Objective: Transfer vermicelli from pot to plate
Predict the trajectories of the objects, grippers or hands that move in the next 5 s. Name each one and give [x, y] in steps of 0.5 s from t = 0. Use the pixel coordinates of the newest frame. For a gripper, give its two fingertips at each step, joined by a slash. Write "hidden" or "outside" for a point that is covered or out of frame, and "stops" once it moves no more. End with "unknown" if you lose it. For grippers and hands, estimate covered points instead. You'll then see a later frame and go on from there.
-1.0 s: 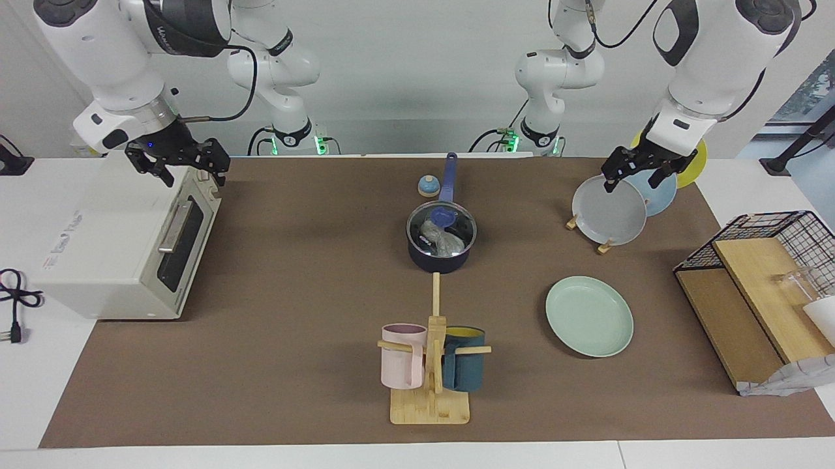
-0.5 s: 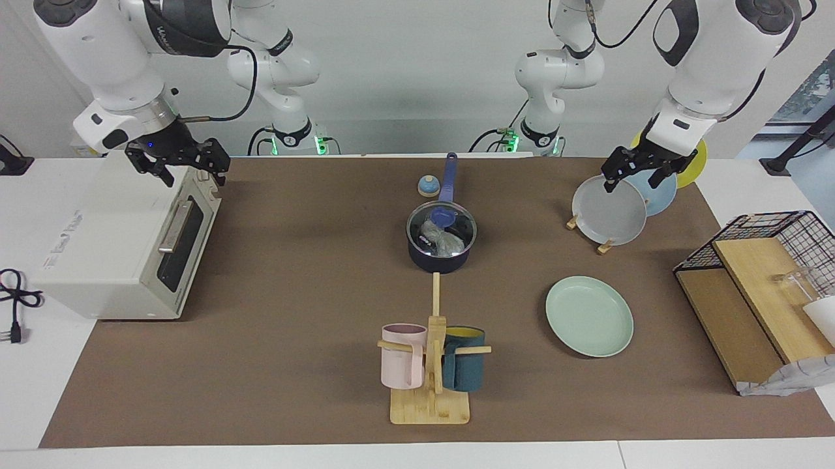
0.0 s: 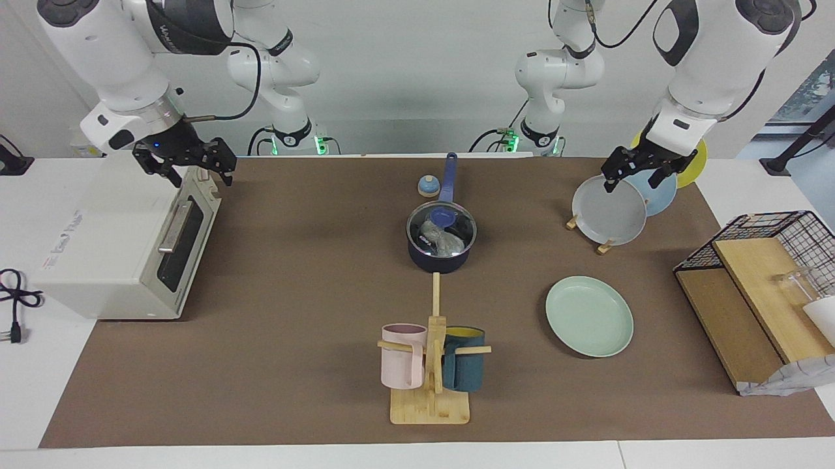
glass lid with blue knob: [441, 229] [441, 229] [441, 229] [441, 229] [441, 229] [441, 229] [441, 229] [441, 228] [380, 245] [334, 262] [280, 278]
robot's left gripper: [611, 189]/[652, 184] [611, 189]/[652, 184] [611, 189]/[652, 184] [609, 189]/[650, 184] [611, 189]/[652, 184] [611, 189]/[652, 184] [608, 189]/[649, 184] [601, 189]/[643, 185] [548, 189]/[590, 189] [443, 203]/[480, 204] [422, 227]/[455, 227]
robot's right gripper: [186, 184]/[232, 182] [284, 180]/[329, 179] [398, 207]/[439, 210] [426, 217]/[464, 222] [427, 220]/[462, 224] [429, 220]/[459, 224] [430, 221]/[454, 224] [421, 221]/[447, 223] [367, 235]/[395, 233] [305, 255]/[334, 252] [265, 269]/[293, 264]

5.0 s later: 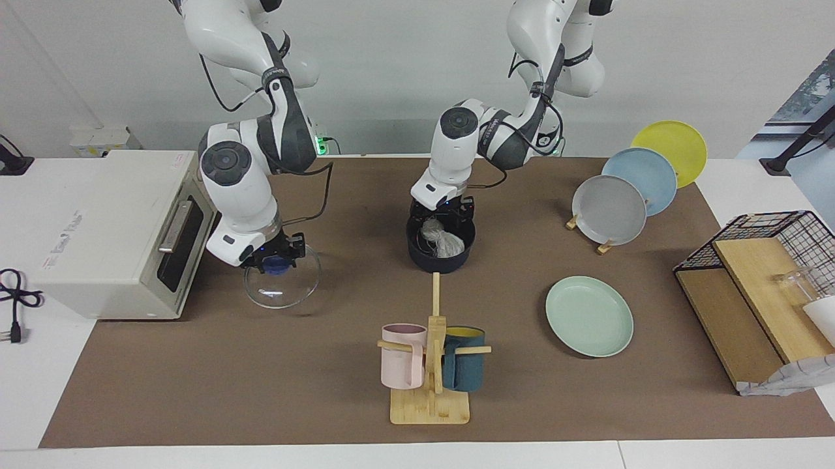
white vermicelli bundle: [442, 240] [442, 240] [443, 242] [454, 240] [498, 225] [594, 247] [603, 280] [586, 309] [594, 320] stops
robot's left gripper: [422, 227]/[455, 227] [417, 235]/[450, 234] [429, 240]/[442, 240] [445, 230]/[453, 230] [489, 210]/[498, 209] [592, 232]/[600, 231] [590, 280]/[598, 280] [582, 297]/[590, 297] [589, 306]/[597, 306] [591, 305]/[605, 306] [604, 269]/[644, 266]
robot's right gripper: [265, 269]/[293, 264] [264, 278]/[291, 273] [269, 282]/[295, 277] [263, 283]/[299, 276] [236, 246]/[279, 241] [210, 193]/[256, 189] [201, 174]/[248, 172] [198, 171]/[245, 169] [182, 176]/[229, 176] stops

